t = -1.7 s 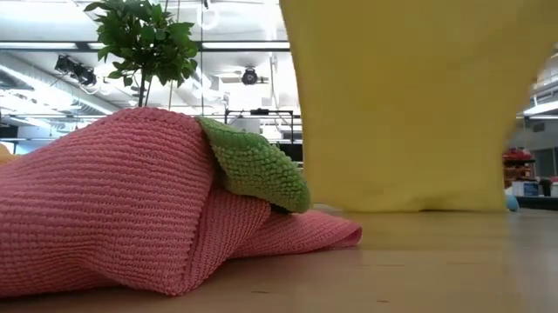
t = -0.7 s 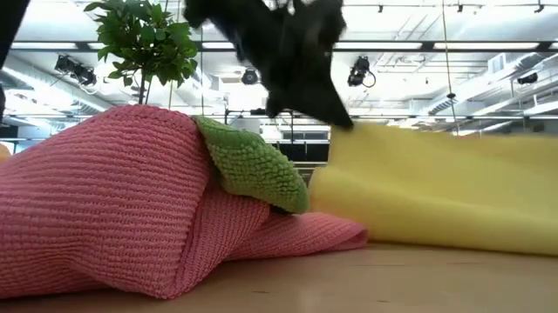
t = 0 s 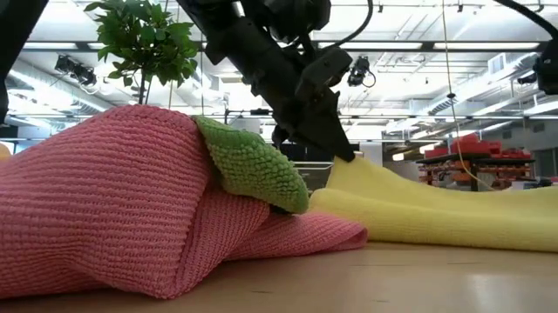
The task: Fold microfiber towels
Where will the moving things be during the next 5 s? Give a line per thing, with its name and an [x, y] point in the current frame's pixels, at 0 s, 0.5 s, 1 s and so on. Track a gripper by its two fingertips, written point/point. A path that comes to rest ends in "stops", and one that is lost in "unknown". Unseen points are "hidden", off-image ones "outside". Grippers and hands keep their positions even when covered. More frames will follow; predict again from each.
yellow microfiber towel: [466, 213] [468, 217] [470, 220] [471, 225] [471, 228] [471, 228] [471, 229] [471, 230] [473, 230] [475, 230] [485, 230]
pink microfiber towel: [144, 213] [144, 213] [144, 213] [144, 213] [144, 213] [144, 213] [144, 213] [144, 213] [144, 213] [144, 213] [125, 211]
green microfiber towel: [240, 174] [240, 174] [240, 174] [240, 174] [240, 174] [240, 174] [240, 174] [240, 174] [240, 174] [240, 174] [220, 171]
robot's left gripper: [348, 160]/[352, 158] [344, 163]/[351, 159] [370, 202]/[371, 201] [385, 217]/[387, 215] [395, 163]/[396, 162] [369, 224]/[369, 223] [431, 116]/[431, 115] [378, 214]/[378, 214] [388, 203]/[389, 199] [470, 76]/[470, 74] [270, 168]/[269, 168]
robot's right gripper: outside outside outside [541, 202]/[541, 202] outside outside outside outside outside outside outside

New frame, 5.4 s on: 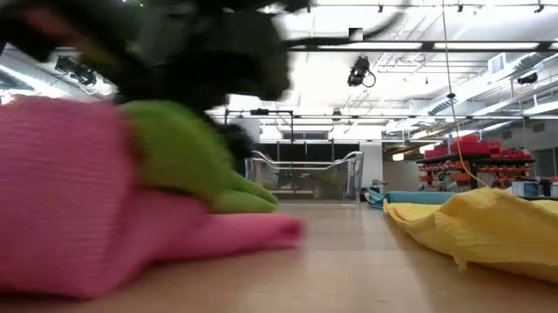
yellow microfiber towel: [506, 231] [506, 231] [506, 231] [506, 231] [506, 231] [507, 229] [514, 222] [514, 227] stops
pink microfiber towel: [87, 207] [77, 199] [94, 199] stops
green microfiber towel: [181, 165] [147, 179] [153, 183] stops
orange microfiber towel: hidden [78, 190] [65, 190] stops
robot's left gripper: [135, 243]/[135, 243] [165, 135]/[165, 135] [290, 60]/[287, 57] [412, 83]/[392, 103] [432, 180]/[405, 223] [449, 198]/[420, 244] [507, 194]/[477, 244] [498, 205]/[475, 247] [468, 210]/[444, 246] [508, 206]/[484, 248] [497, 212]/[486, 234]

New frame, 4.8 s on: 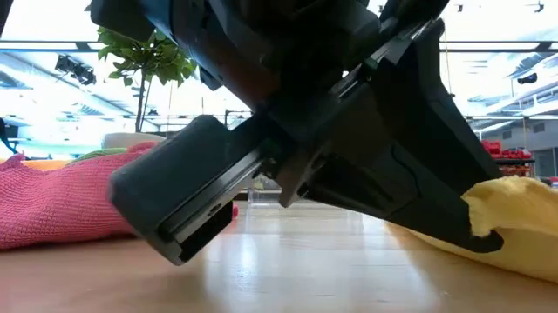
yellow microfiber towel: [513, 228] [514, 226] [517, 226] [512, 214] [492, 184] [476, 182] [471, 200] [472, 207] stops
robot's left gripper: [502, 207]/[484, 241] [501, 221]/[494, 234] [499, 223]/[496, 231] [516, 226]/[517, 227] [422, 137]/[423, 135] [372, 147]/[373, 146] [362, 178]/[363, 177] [362, 171]/[373, 163] [378, 180]/[385, 173] [393, 165]/[394, 165] [391, 201]/[392, 201]
robot's right gripper: outside outside outside outside outside [532, 163]/[533, 164] [545, 184]/[545, 185] [544, 188]/[544, 188] [523, 184]/[529, 186] [520, 145]/[530, 156] outside

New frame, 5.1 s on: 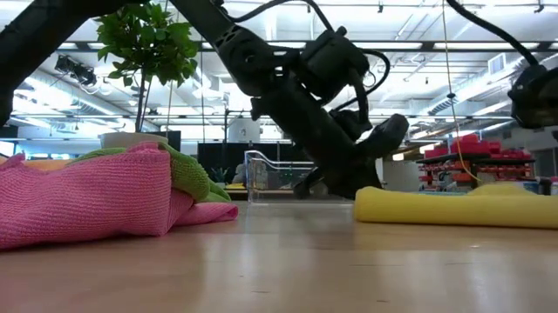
yellow microfiber towel: [471, 208] [468, 209] [468, 209] [468, 209] [468, 209] [469, 209] [472, 209] [476, 190] [464, 155] [452, 151] [446, 170]
robot's left gripper: [383, 208]/[383, 207] [414, 159]/[416, 158] [424, 196]/[425, 196] [388, 143]/[394, 138] [335, 190]/[380, 168] [336, 218]/[380, 200] [353, 228]/[376, 219] [380, 205]/[381, 204] [404, 121]/[405, 120] [378, 151]/[379, 150] [377, 169]/[378, 168]
robot's right gripper: outside [536, 165]/[536, 166] [513, 205]/[513, 205] [497, 149]/[498, 150] [527, 167]/[550, 183] [512, 199]/[547, 222] [503, 205]/[521, 217] [503, 195]/[504, 195] [492, 126]/[492, 126] [465, 142]/[466, 142] [466, 167]/[466, 167]

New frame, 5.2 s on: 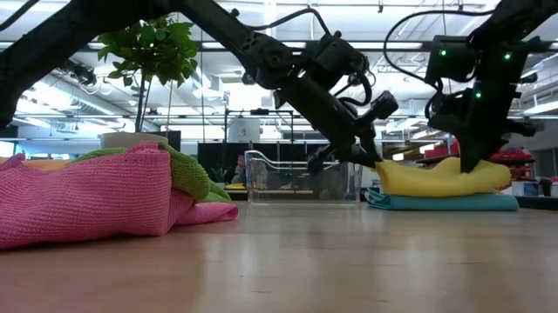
pink microfiber towel: [94, 199] [94, 199] [94, 199] [94, 199] [94, 199] [94, 199] [112, 190] [204, 142] [336, 115] [458, 158] [466, 220]
green microfiber towel: [153, 183] [153, 183] [153, 183] [153, 183] [153, 183] [153, 183] [154, 182] [158, 178] [162, 185] [162, 198] [162, 198]
robot's left gripper: [379, 166]/[382, 164] [397, 139]/[403, 134] [388, 146]/[391, 145] [263, 113]/[267, 110] [180, 121]/[143, 111] [141, 133]/[126, 126] [93, 157]/[64, 151] [94, 155]/[65, 150] [150, 142]/[141, 134] [239, 103]/[245, 80] [322, 143]/[339, 126]
robot's right gripper: [467, 173]/[468, 173] [464, 174]/[471, 174] [450, 143]/[464, 143] [443, 91]/[452, 104] [439, 54]/[439, 78] [334, 104]/[351, 130] [219, 194]/[246, 212] [234, 144]/[234, 145] outside outside outside

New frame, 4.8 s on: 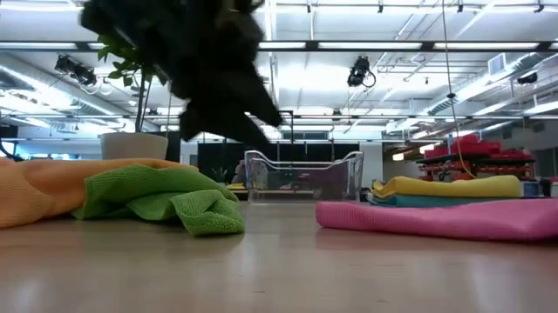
pink microfiber towel: [466, 220] [466, 221] [466, 223] [466, 223] [453, 203] [401, 209] [389, 210] [378, 212] [347, 207] [288, 191] [253, 181]
robot's left gripper: [272, 145]/[285, 125] [356, 166]/[369, 163] [352, 203]/[361, 202] [357, 207]/[362, 206] [360, 134]/[360, 133] [146, 129]/[145, 128] [36, 252]/[32, 251] [88, 245]/[87, 244] [73, 245]/[70, 245] [84, 58]/[82, 57] [187, 26]/[186, 25]
robot's right gripper: outside outside outside outside outside outside [381, 117]/[395, 137] [324, 177]/[341, 190] [369, 196]/[370, 196] [457, 74]/[457, 74] [383, 127]/[390, 145]

